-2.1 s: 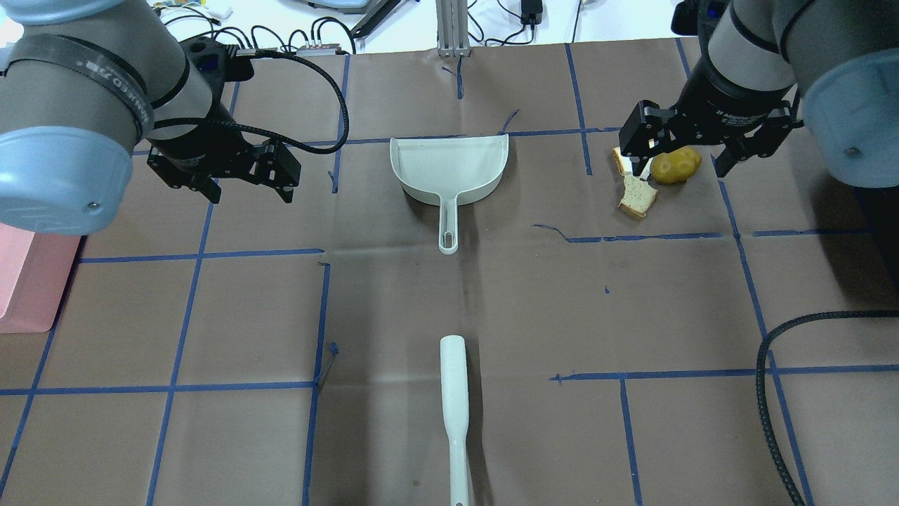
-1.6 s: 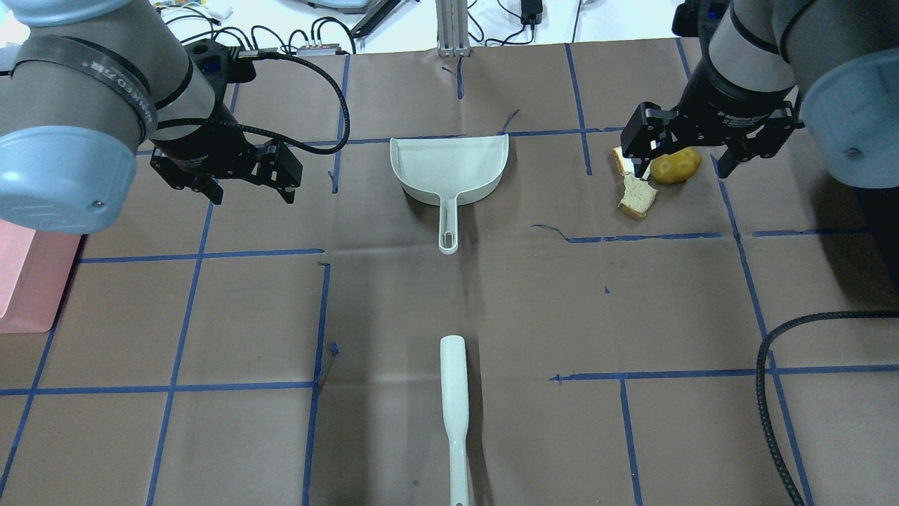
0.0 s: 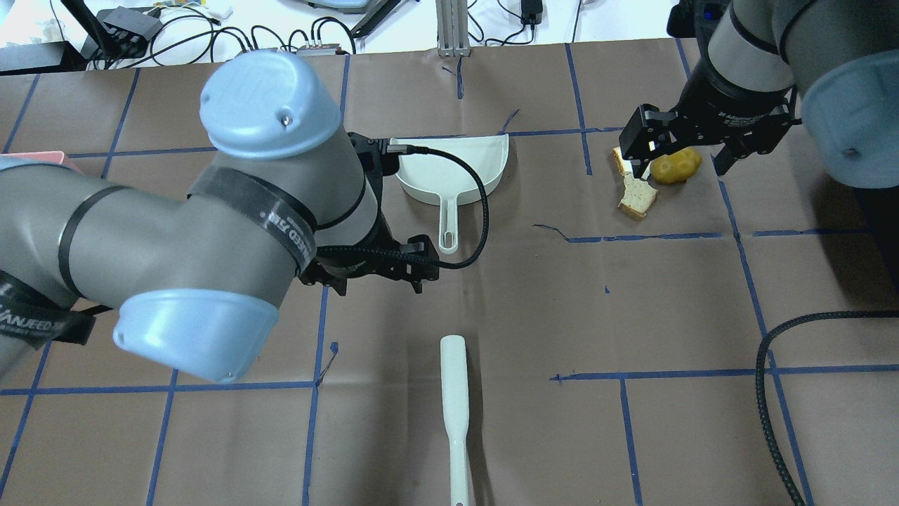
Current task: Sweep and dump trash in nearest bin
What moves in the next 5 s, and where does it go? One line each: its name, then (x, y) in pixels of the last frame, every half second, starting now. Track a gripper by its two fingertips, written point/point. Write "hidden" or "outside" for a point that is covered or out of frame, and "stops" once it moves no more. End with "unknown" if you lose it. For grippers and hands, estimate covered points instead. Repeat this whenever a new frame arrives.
robot's left gripper: (348, 291)/(417, 288) (386, 359)/(453, 359) (411, 411)/(476, 413) (417, 444)/(480, 439) (421, 467)/(483, 461) (441, 460)/(502, 464) (440, 463)/(504, 469) (432, 475)/(493, 479) (431, 482)/(490, 482) (436, 486)/(487, 484) (448, 485)/(478, 484)

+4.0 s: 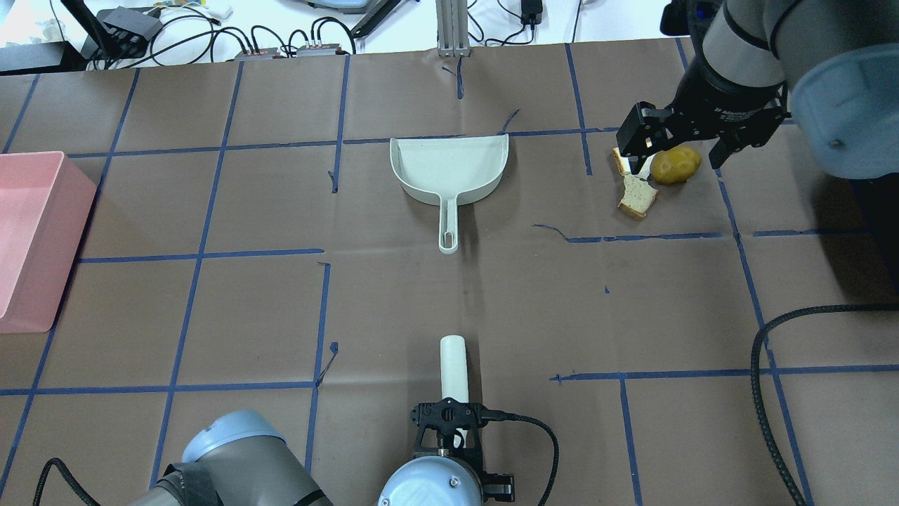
white hand brush: (455, 420) (455, 420) (457, 418) (463, 410) (456, 395) (409, 346) (347, 281) (291, 229) (269, 208) stops
robot's left gripper: (431, 482)/(490, 482) (436, 486)/(488, 484) (447, 485)/(478, 484) (457, 478)/(475, 478) (455, 456)/(473, 455) (409, 401)/(428, 398) (335, 327)/(354, 325) (273, 276)/(292, 275) (247, 254)/(265, 253) (242, 256)/(261, 255) (240, 255)/(258, 255)
robot's right gripper: (635, 168)/(709, 163) (635, 168)/(709, 163) (636, 169)/(710, 164) (635, 166)/(709, 161) (634, 164)/(707, 158) (634, 163)/(707, 158) (634, 163)/(707, 158) (634, 163)/(707, 158) (616, 150)/(687, 145) (539, 130)/(606, 123) (462, 163)/(523, 157)

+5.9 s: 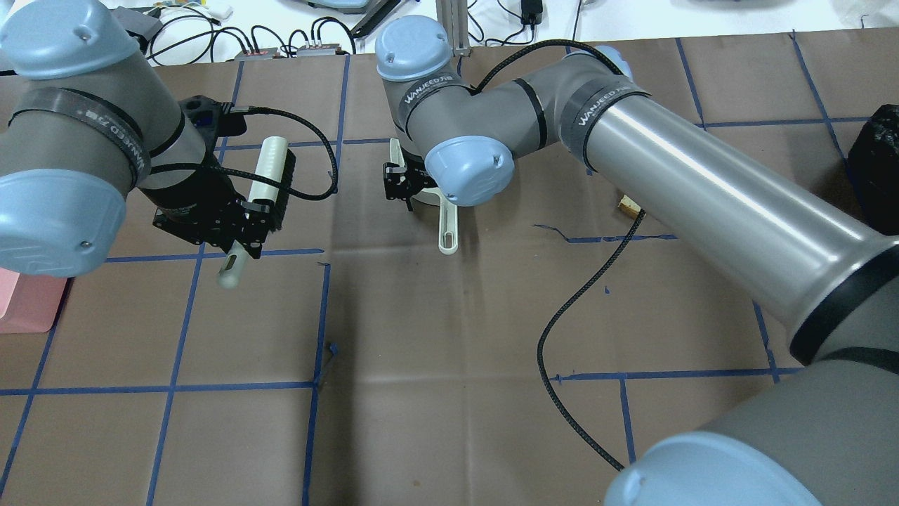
pale green dustpan: (449, 177) (449, 177) (449, 177) (449, 177) (449, 176) (448, 172) (449, 151) (473, 131) (525, 116) (613, 101) (715, 103)
robot's right gripper: (414, 208)/(467, 203) (418, 217)/(469, 214) (422, 224)/(472, 221) (424, 224)/(474, 221) (434, 224)/(466, 222) (441, 219)/(458, 218) (442, 200)/(460, 200) (465, 182)/(485, 181) (548, 152)/(570, 148) (675, 131)/(693, 121) (814, 118)/(822, 103)

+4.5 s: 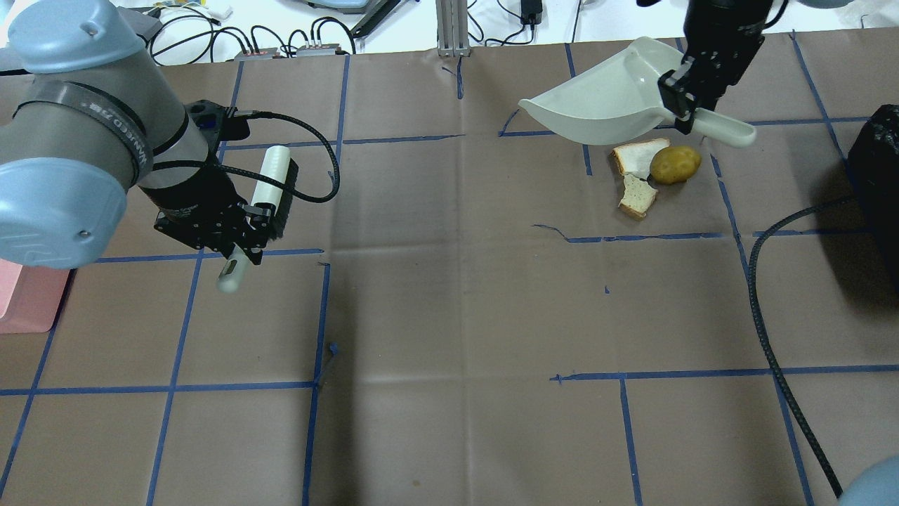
white hand brush: (260, 214) (265, 216) (278, 225) (365, 220) (452, 215) (539, 210) (586, 203) (605, 202) (621, 205) (655, 213) (706, 217)
pale green dustpan: (620, 100) (720, 103) (801, 108) (797, 118) (794, 127) (791, 137) (777, 149) (768, 156) (762, 161) (759, 163) (754, 165)
triangular bread slice: (639, 157) (639, 157) (639, 157) (639, 157) (639, 157) (639, 157) hidden hidden hidden hidden (696, 146)
robot's left gripper: (240, 260)/(258, 260) (244, 262)/(262, 261) (263, 270)/(282, 268) (336, 277)/(354, 275) (435, 270)/(452, 271) (530, 248)/(546, 249) (580, 240)/(596, 240) (596, 239)/(612, 239) (615, 241)/(630, 241) (647, 251)/(662, 250) (699, 254)/(715, 253)
robot's right gripper: (683, 130)/(700, 119) (823, 117)/(830, 102) outside outside outside (894, 110)/(888, 95) (876, 125)/(870, 110) (860, 137)/(854, 122) (855, 140)/(849, 125) (854, 141)/(848, 126) (849, 144)/(843, 129)

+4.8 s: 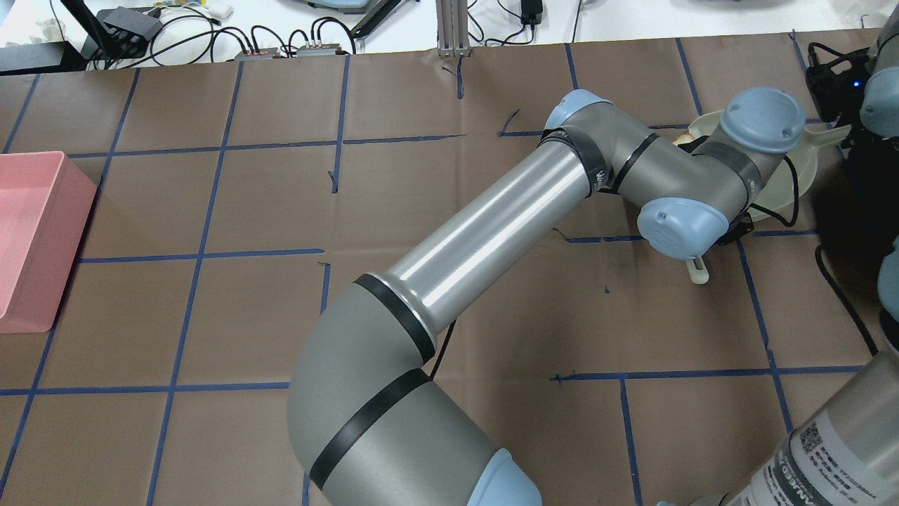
white hand brush: (683, 216) (745, 219) (766, 224) (752, 220) (716, 210) (680, 199) (659, 195) (697, 204) (728, 205) (716, 204) (681, 208)
pale green dustpan: (757, 164) (750, 166) (748, 166) (746, 166) (744, 166) (742, 166) (740, 166) (740, 166) (740, 166) (736, 168) (731, 169)
yellow-brown potato: hidden (743, 138) (734, 141) (732, 141) (731, 141) (731, 141) (730, 141) (739, 143) hidden (757, 173) (752, 177)
triangular bread slice: (688, 149) (709, 142) (705, 143) hidden hidden hidden hidden hidden hidden hidden hidden
robot's left gripper: (677, 253)/(693, 252) (740, 254)/(758, 252) (768, 261)/(787, 259) (745, 259)/(764, 257) (695, 236)/(712, 233) (674, 227)/(690, 224) (663, 232)/(678, 229) (704, 241)/(719, 237) (741, 242)/(758, 237) (729, 242)/(746, 237) (695, 246)/(711, 242)
robot's right gripper: (852, 143)/(846, 128) (842, 146)/(836, 131) (839, 145)/(834, 130) (831, 145)/(826, 130) (829, 145)/(824, 130) (829, 145)/(823, 130) (827, 147)/(821, 132) (826, 148)/(820, 133) (825, 149)/(820, 134) (819, 151)/(813, 137) (817, 153)/(812, 139)

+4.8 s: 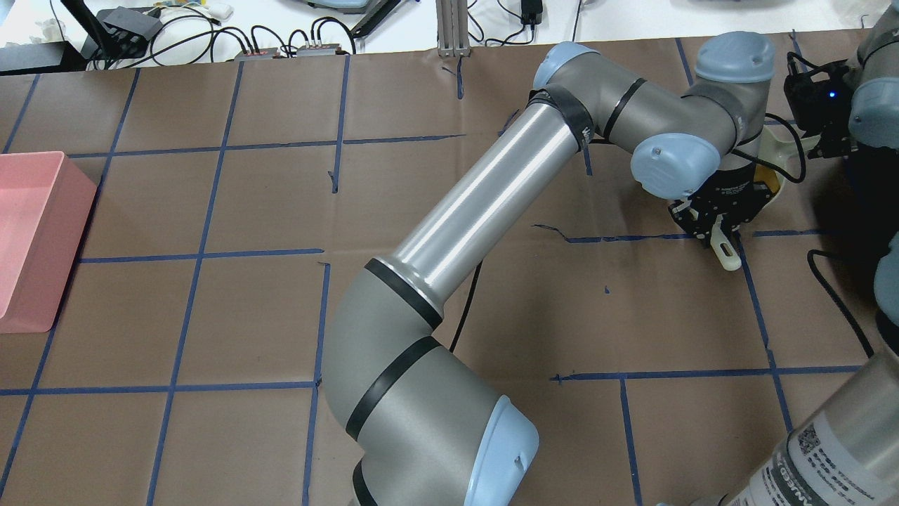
white hand brush: (698, 204) (653, 214) (606, 231) (559, 279) (521, 334) (500, 365) (480, 396) (471, 417) (465, 429) stops
pale green dustpan: (733, 169) (727, 169) (721, 169) (712, 164) (711, 156) (726, 145) (743, 133) (795, 140) (842, 153) (872, 168) (882, 163)
yellow-brown potato: (754, 176) (747, 178) (738, 179) (730, 176) (735, 168) (757, 151) (781, 134) (838, 138) (892, 146) hidden hidden
triangular bread slice: hidden hidden (706, 155) (699, 151) (699, 144) (713, 132) (728, 120) (782, 126) (837, 139) (881, 150) hidden
small square bread piece: hidden hidden (717, 199) (710, 196) (713, 190) (727, 180) (743, 171) (803, 179) (864, 192) (896, 207) hidden
robot's left gripper: (706, 244)/(723, 240) (673, 253)/(689, 250) (615, 278)/(632, 275) (556, 327)/(574, 324) (511, 385)/(530, 382) (474, 410)/(492, 410) (473, 446)/(491, 446) (459, 489)/(478, 489) (454, 500)/(472, 501) (454, 500)/(472, 500) (457, 493)/(475, 493)
robot's right gripper: (818, 153)/(812, 139) (815, 153)/(809, 138) (804, 154)/(799, 139) (794, 155)/(789, 140) (797, 152)/(792, 136) (812, 142)/(807, 126) (846, 128)/(840, 111) outside outside outside outside

